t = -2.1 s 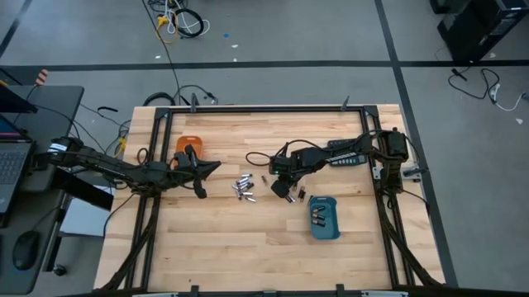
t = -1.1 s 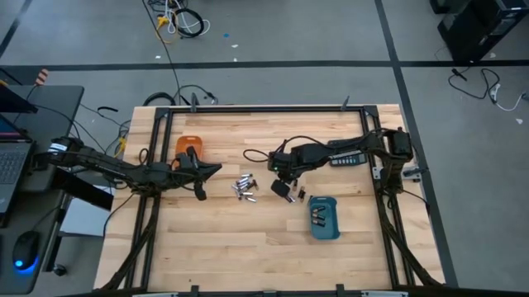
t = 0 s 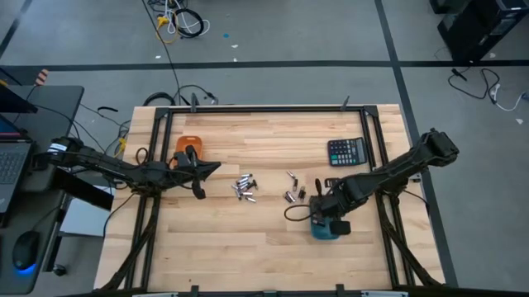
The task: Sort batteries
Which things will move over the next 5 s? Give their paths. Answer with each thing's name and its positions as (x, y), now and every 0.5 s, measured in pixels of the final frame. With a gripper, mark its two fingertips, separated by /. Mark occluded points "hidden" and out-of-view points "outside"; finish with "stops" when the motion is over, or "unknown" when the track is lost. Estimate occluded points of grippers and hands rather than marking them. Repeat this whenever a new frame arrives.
robot's right gripper: (329, 211)/(329, 210) (323, 211)/(323, 207) (321, 209)/(321, 205) (293, 194)/(293, 192) (285, 183)/(286, 180) (298, 180)/(301, 178) (293, 181)/(298, 178) stops

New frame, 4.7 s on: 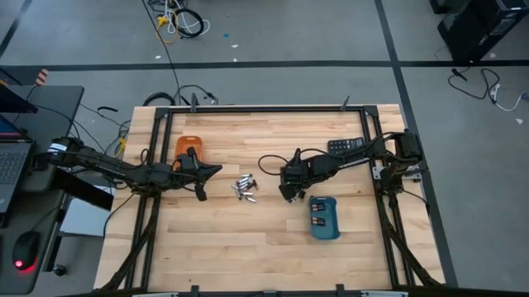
robot's left gripper: (222, 167)/(222, 167) (222, 167)/(222, 167) (222, 167)/(222, 167) (222, 167)/(222, 167) (222, 167)/(222, 167) (222, 166)/(222, 166) (221, 165)/(221, 165) (222, 166)/(222, 166) (224, 178)/(224, 178) stops
robot's right gripper: (294, 185)/(300, 181) (293, 185)/(299, 181) (294, 185)/(298, 182) (295, 183)/(296, 183) (293, 181)/(294, 180) (300, 207)/(300, 205) (320, 212)/(320, 210) (319, 215)/(319, 210) (308, 204)/(308, 200) (268, 186)/(268, 184) (248, 180)/(248, 178)

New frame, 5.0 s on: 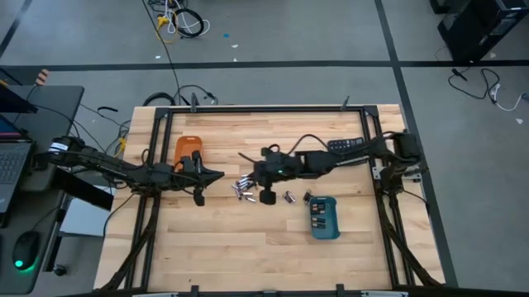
black battery: (250, 186) hidden hidden hidden hidden hidden hidden hidden hidden hidden (323, 209)
silver battery: (246, 175) hidden hidden (246, 163) (248, 154) (249, 140) (250, 129) (250, 119) (250, 114) stops
silver battery: (243, 180) (243, 180) (243, 180) (240, 177) (234, 170) (228, 164) (224, 159) (220, 155) stops
silver battery: (243, 184) (243, 184) (243, 184) (241, 182) (238, 179) stops
robot's right gripper: (248, 180)/(248, 178) (250, 185)/(250, 183) (247, 188)/(247, 182) (250, 192)/(250, 186) (252, 190)/(252, 188) (253, 188)/(253, 186) (265, 187)/(265, 186) (298, 198)/(298, 197) (321, 207)/(321, 204) (314, 202)/(315, 198) (278, 165)/(279, 163)

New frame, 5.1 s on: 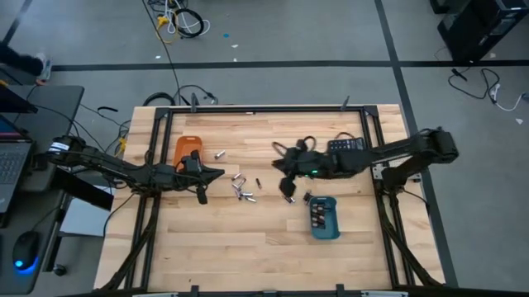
robot's right gripper: (272, 166)/(273, 164) (256, 179)/(257, 177) (258, 181)/(260, 175) (258, 184)/(261, 177) (259, 187)/(262, 180) (259, 189)/(262, 183) (258, 190)/(258, 189) (259, 184)/(260, 184) (296, 204)/(296, 203) (320, 205)/(321, 202) (305, 196)/(305, 192)

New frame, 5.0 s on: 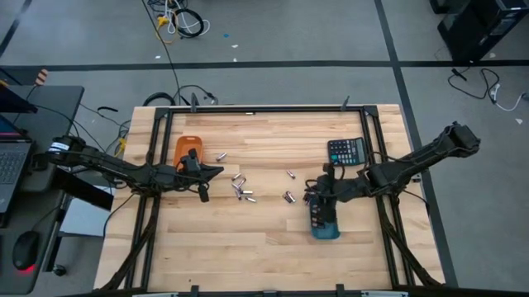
robot's right gripper: (305, 196)/(305, 192) (289, 186)/(290, 183) (284, 186)/(284, 183) (284, 191)/(284, 186) (284, 200)/(284, 192) (285, 205)/(285, 197) (286, 210)/(285, 203) (288, 207)/(288, 199) (284, 209)/(283, 202) (288, 211)/(287, 205) (285, 205)/(285, 205)

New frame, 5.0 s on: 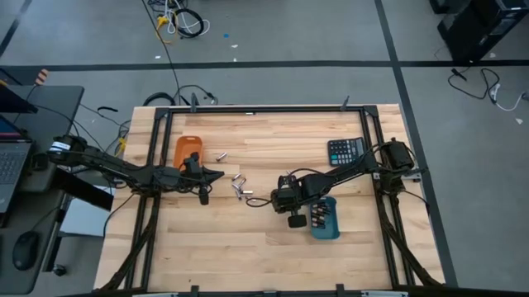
teal tray: (324, 217) (324, 217) (324, 217) (324, 217) (325, 217) (325, 217) (325, 217) (325, 217) (328, 218) (331, 220) (334, 221)
black battery: (324, 212) (324, 212) hidden (324, 212) (325, 212) (325, 212) hidden hidden hidden hidden (337, 216)
slim black battery: (325, 207) (325, 207) hidden (325, 207) (325, 207) (326, 207) hidden hidden hidden hidden (339, 211)
robot's right gripper: (285, 205)/(285, 205) (294, 203)/(294, 203) (294, 210)/(293, 207) (293, 208)/(292, 203) (293, 207)/(292, 206) (288, 206)/(288, 206) (316, 205)/(316, 205) (325, 207)/(325, 205) (305, 207)/(305, 204) (307, 205)/(307, 204) (314, 200)/(314, 200)

